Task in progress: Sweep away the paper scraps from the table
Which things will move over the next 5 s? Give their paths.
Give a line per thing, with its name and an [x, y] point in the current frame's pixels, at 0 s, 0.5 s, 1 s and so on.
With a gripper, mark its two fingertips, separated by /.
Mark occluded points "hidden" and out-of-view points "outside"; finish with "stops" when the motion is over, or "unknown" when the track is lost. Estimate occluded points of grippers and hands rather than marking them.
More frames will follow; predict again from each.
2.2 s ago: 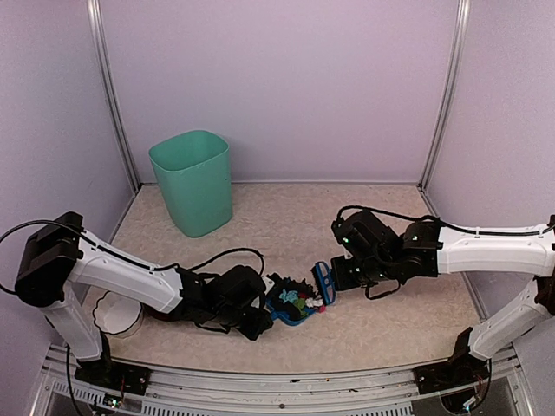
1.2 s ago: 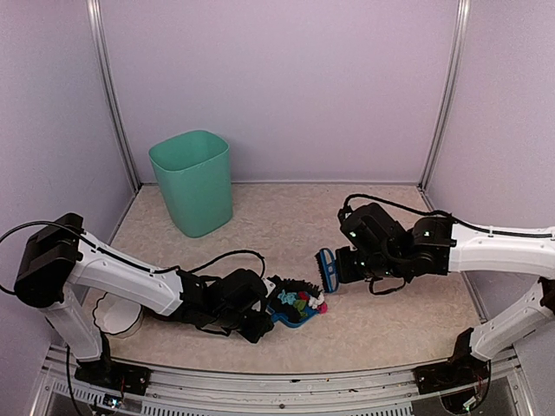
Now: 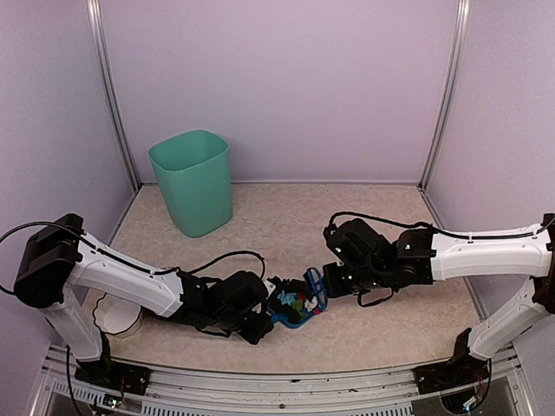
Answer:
blue dustpan: [290, 308] [291, 309] [291, 309] [291, 309] [289, 308] [287, 307] [286, 306] [281, 291] [270, 252] [244, 192] [219, 149]
blue hand brush: [317, 288] [305, 283] [314, 285] [317, 287] [321, 294] [325, 293] [323, 278] [350, 253] [369, 249] [362, 254] [351, 257]
black paper scraps: [289, 290] [280, 293] [283, 292] [283, 292] [281, 293] [280, 293] [283, 293] [281, 277] [271, 237] [244, 177] [210, 138]
light blue paper scrap: [286, 298] [277, 301] [280, 300] [280, 300] [278, 299] [278, 297] [278, 294] [273, 278] [261, 238] [233, 179] [201, 143]
green paper scrap: [297, 306] [284, 308] [289, 308] [288, 308] [286, 309] [285, 308] [285, 307] [280, 290] [270, 248] [245, 186] [211, 147]
white paper scrap: [311, 303] [292, 301] [302, 302] [303, 305] [305, 308] [306, 309] [307, 308] [303, 289] [292, 246] [266, 180] [228, 135]
pink paper scrap: [317, 309] [298, 305] [306, 306] [309, 308] [313, 311] [313, 311] [316, 310] [314, 290] [304, 246] [277, 179] [236, 134]
robot's left gripper: [266, 325]/[271, 328] [267, 326]/[271, 329] [267, 326]/[271, 329] [267, 326]/[272, 328] [264, 325]/[269, 328] [265, 324]/[269, 327] [265, 324]/[269, 326] [260, 310]/[264, 312] [254, 270]/[259, 271] [231, 210]/[236, 211] [193, 166]/[197, 164]
robot's right gripper: [324, 281]/[325, 281] [314, 277]/[315, 276] [322, 278]/[324, 278] [326, 280]/[328, 280] [331, 288]/[332, 288] [339, 288]/[340, 288] [335, 275]/[336, 274] [363, 247]/[364, 247] [387, 246]/[388, 246] [373, 250]/[374, 250] [361, 254]/[362, 254]

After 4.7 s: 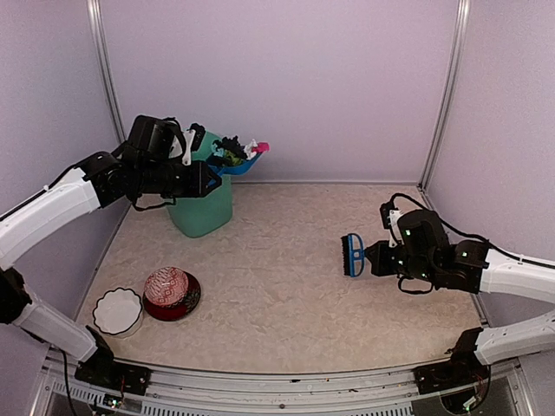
blue dustpan: [231, 164] [211, 138] [200, 134] [195, 136] [194, 121] [194, 107] [230, 160] [269, 227] [294, 268] [305, 283] [311, 286]
blue hand brush: [356, 255] [348, 258] [348, 260] [348, 261] [347, 261] [348, 260] [353, 255] [368, 250] [382, 248] [382, 254] [374, 253]
black paper scraps: [229, 148] [196, 130] hidden hidden hidden hidden hidden hidden hidden hidden hidden
light blue paper scrap: [218, 151] [189, 136] hidden hidden hidden hidden hidden hidden hidden hidden hidden
green paper scrap: [231, 157] [196, 140] [182, 140] hidden hidden hidden hidden hidden hidden hidden hidden
white paper scrap: [251, 149] [210, 125] hidden hidden hidden hidden hidden hidden hidden hidden hidden
pink paper scrap: [262, 147] [217, 124] hidden hidden hidden hidden hidden hidden hidden hidden hidden
robot's left gripper: [214, 183]/[219, 183] [191, 158]/[194, 156] [184, 157]/[185, 153] [185, 159]/[184, 154] [182, 144]/[179, 139] [168, 129]/[167, 124] [214, 190]/[217, 188] [250, 254]/[255, 255] [272, 287]/[278, 290] [283, 301]/[289, 304] [295, 304]/[301, 307]
robot's right gripper: [367, 251]/[369, 251] [359, 254]/[360, 254] [360, 255]/[361, 255] [360, 257]/[361, 257] [360, 257]/[361, 257] [361, 256]/[362, 256] [363, 253]/[364, 253] [379, 245]/[380, 245] [394, 245]/[395, 245] [397, 253]/[398, 253] [389, 252]/[390, 252]

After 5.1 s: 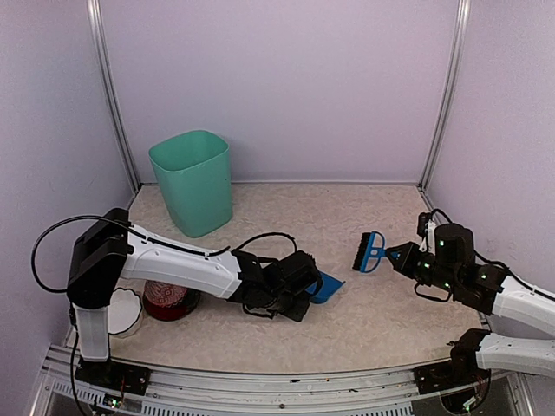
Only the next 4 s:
blue hand brush: [372, 252] [362, 252] [349, 254] [339, 253] [346, 258] stops
robot's left gripper: [293, 302]/[302, 306] [282, 287]/[311, 298] [245, 228]/[283, 232] [179, 202]/[216, 198] [145, 195]/[179, 185] [126, 191]/[159, 179] [88, 202]/[120, 185] [82, 229]/[114, 216] [107, 223]/[138, 216]
robot's right gripper: [388, 251]/[389, 252] [383, 247]/[383, 248] [365, 252]/[365, 253] [354, 250]/[355, 252] [361, 250]/[370, 260] [389, 233]/[415, 248] [411, 214]/[444, 217] [406, 224]/[437, 218] [411, 227]/[441, 223]

